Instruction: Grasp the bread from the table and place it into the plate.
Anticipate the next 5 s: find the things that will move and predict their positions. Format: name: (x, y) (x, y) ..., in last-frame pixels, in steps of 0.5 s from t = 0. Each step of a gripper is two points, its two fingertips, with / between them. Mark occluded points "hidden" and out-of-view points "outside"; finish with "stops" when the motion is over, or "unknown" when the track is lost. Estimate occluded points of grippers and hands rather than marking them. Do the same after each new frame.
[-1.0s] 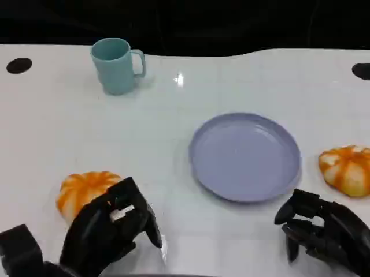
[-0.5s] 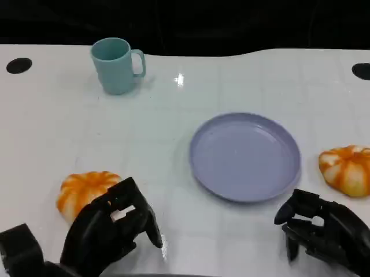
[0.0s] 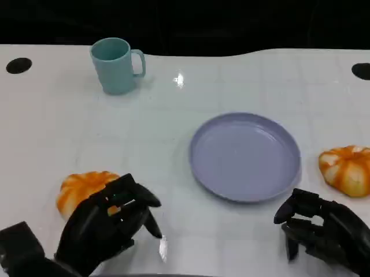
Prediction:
orange striped bread bun: (91, 198) (91, 198) (91, 198) (91, 198) (91, 198) (91, 198) (91, 198) (100, 193) (111, 187) (126, 171) (147, 138)
left gripper: (148, 211)/(160, 205) (162, 215)/(171, 174) (132, 207)/(159, 165) (105, 217)/(146, 164) (89, 224)/(133, 167) (82, 223)/(124, 171) (81, 221)/(122, 176) (94, 215)/(127, 178) (111, 208)/(134, 178) (129, 192)/(147, 165) (148, 163)/(168, 133)

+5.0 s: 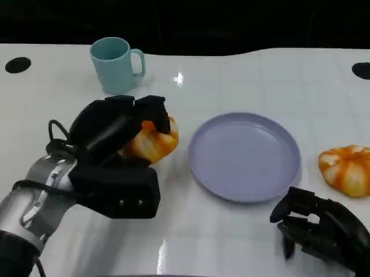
orange striped bread bun: (147, 138) (184, 132) (217, 130) (235, 134) (236, 157) stops
left gripper: (148, 163)/(168, 133) (180, 158)/(202, 128) (210, 156)/(233, 127) (226, 159)/(253, 132) (223, 166)/(265, 121) (220, 168)/(265, 113) (217, 173)/(252, 114) (201, 187)/(225, 129) (186, 200)/(204, 159) (173, 207)/(187, 187) (166, 211)/(173, 207)

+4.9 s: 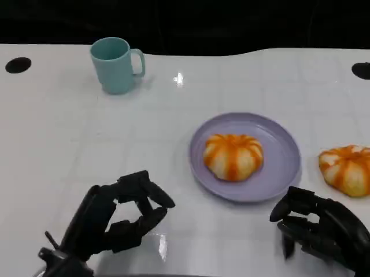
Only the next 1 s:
left gripper: (166, 210)/(174, 205) (162, 214)/(168, 213) (158, 217)/(162, 221)

